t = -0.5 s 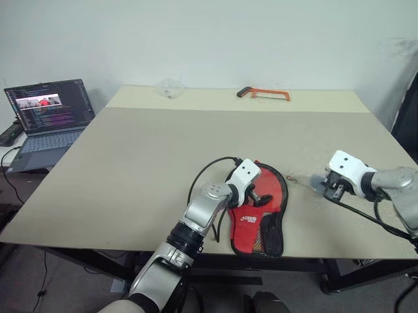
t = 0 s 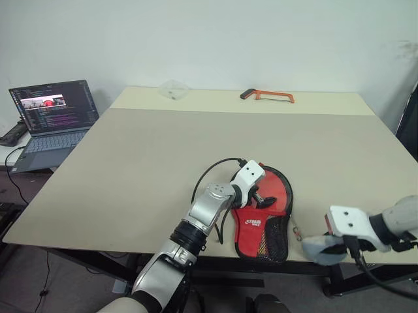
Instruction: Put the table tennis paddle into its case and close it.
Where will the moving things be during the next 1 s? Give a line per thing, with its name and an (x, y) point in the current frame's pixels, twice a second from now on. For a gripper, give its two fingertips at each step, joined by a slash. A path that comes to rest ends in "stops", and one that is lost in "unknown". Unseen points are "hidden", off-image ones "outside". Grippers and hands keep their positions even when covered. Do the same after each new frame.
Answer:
blue-grey pom-pom zipper charm: (323, 249) (308, 305) (312, 246)
left gripper: (277, 200)/(275, 198) (276, 200)/(274, 198) (259, 195)/(250, 175)
right gripper: (320, 252)/(323, 237) (310, 311)/(308, 297) (305, 252)/(301, 231)

